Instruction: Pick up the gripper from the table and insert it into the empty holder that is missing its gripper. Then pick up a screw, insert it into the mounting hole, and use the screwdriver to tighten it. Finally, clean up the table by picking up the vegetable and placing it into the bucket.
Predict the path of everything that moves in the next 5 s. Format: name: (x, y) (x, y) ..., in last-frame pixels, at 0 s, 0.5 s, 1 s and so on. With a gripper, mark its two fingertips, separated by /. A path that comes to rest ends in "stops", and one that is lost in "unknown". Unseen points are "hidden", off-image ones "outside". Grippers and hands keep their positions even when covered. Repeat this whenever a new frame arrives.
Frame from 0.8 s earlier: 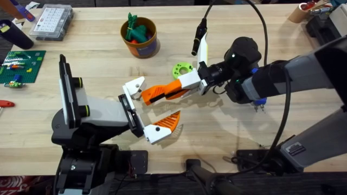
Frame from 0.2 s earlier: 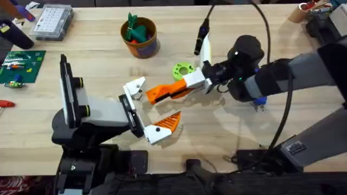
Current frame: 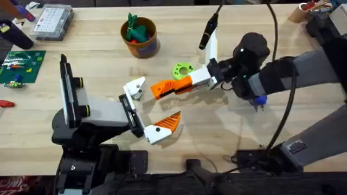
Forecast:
orange gripper finger: (164, 88) (165, 86) (165, 86) (161, 88) (157, 90) (154, 91) (153, 90) (151, 90) (149, 89) (147, 87) (146, 86)
robot's right gripper: (175, 88)/(175, 88) (177, 87)/(177, 87) (177, 86)/(177, 86) (173, 88)/(173, 88) (169, 90)/(169, 90) (168, 90)/(168, 90) (167, 90)/(167, 90) (165, 89)/(165, 89) (160, 89)/(160, 89) (158, 86)/(158, 86) (155, 84)/(155, 84)

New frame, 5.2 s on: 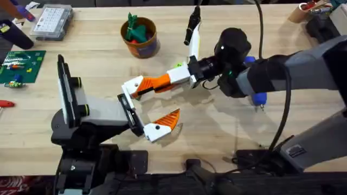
robot's right gripper: (154, 86)/(154, 86) (152, 84)/(152, 84) (152, 85)/(152, 85) (152, 84)/(152, 84) (151, 84)/(151, 84) (151, 84)/(151, 84) (151, 84)/(151, 84) (150, 82)/(151, 86) (148, 78)/(151, 86) (148, 60)/(152, 71) (143, 36)/(154, 48)

